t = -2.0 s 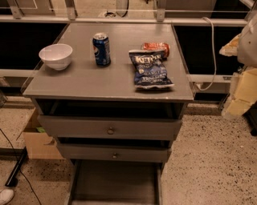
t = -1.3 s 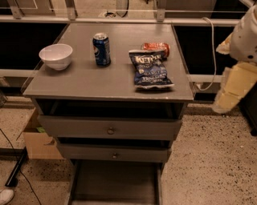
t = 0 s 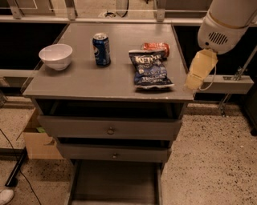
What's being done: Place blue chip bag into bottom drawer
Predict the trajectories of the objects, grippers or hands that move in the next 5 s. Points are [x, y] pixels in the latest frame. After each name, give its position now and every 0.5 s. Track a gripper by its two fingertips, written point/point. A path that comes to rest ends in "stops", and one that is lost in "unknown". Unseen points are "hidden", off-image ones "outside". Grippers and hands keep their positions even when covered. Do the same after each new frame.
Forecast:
robot gripper: [188, 90]/[202, 42] [185, 88]/[201, 43] [174, 87]/[198, 46] [165, 85]/[195, 50] [162, 83]/[196, 53] [156, 80]/[190, 50] [148, 75]/[182, 47] [145, 78]/[177, 51] [144, 82]/[175, 55] [144, 86]/[174, 59] [145, 90]/[174, 63]

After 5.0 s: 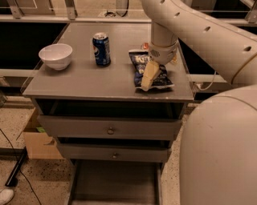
blue chip bag: [151, 69] [151, 69] [153, 67] [155, 66] [155, 66] [157, 64] [161, 58] [170, 44] [184, 35] [183, 33] [186, 35]
robot gripper: [145, 90]/[174, 63] [146, 90]/[172, 66] [149, 89]/[169, 72] [153, 85]/[166, 73] [154, 84]/[165, 74] [156, 83]/[167, 72] [162, 77]/[172, 66] [171, 64]/[182, 54] [185, 58]/[194, 48] [183, 58]/[193, 48] [186, 61]/[196, 51]

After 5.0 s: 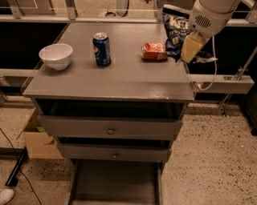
blue chip bag: [186, 35] [194, 60] [196, 68] [195, 78] [192, 93] [181, 114] [176, 125] [161, 142] [151, 154] [143, 163] [142, 170]
robot gripper: [186, 61]/[196, 51] [193, 87]/[202, 74] [196, 96]/[204, 82] [194, 107]/[203, 93] [192, 124]/[201, 109] [183, 143]/[191, 128] [178, 153]/[186, 139] [165, 171]/[173, 158] [154, 182]/[162, 169] [147, 189]/[155, 177] [145, 195]/[152, 182]

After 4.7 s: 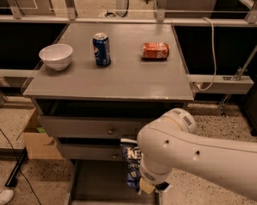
blue chip bag: [142, 166] [142, 172] [140, 177] [138, 181] [136, 188] [136, 188] [136, 187] [136, 187] [135, 189] [130, 191] [127, 191]
robot gripper: [146, 192]/[153, 179] [144, 196]/[152, 184] [142, 199]/[149, 187] [139, 201]/[147, 189] [136, 203]/[143, 195] [135, 203]/[142, 195] [134, 203]/[142, 194] [133, 203]/[141, 193] [132, 203]/[139, 195] [128, 203]/[136, 197] [124, 203]/[132, 198]

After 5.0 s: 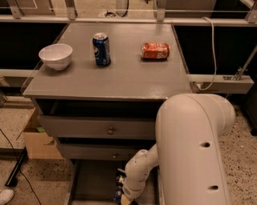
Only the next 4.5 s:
blue chip bag: [127, 191] [123, 191] [122, 191] [122, 191] [122, 191] [123, 190] [126, 189] [129, 189] stops
robot gripper: [124, 203]/[132, 198] [121, 203]/[128, 198] [119, 203]/[127, 197] [119, 203]/[127, 197] [119, 203]/[127, 197] [120, 203]/[128, 195] [123, 202]/[131, 194] [126, 201]/[133, 194] stops

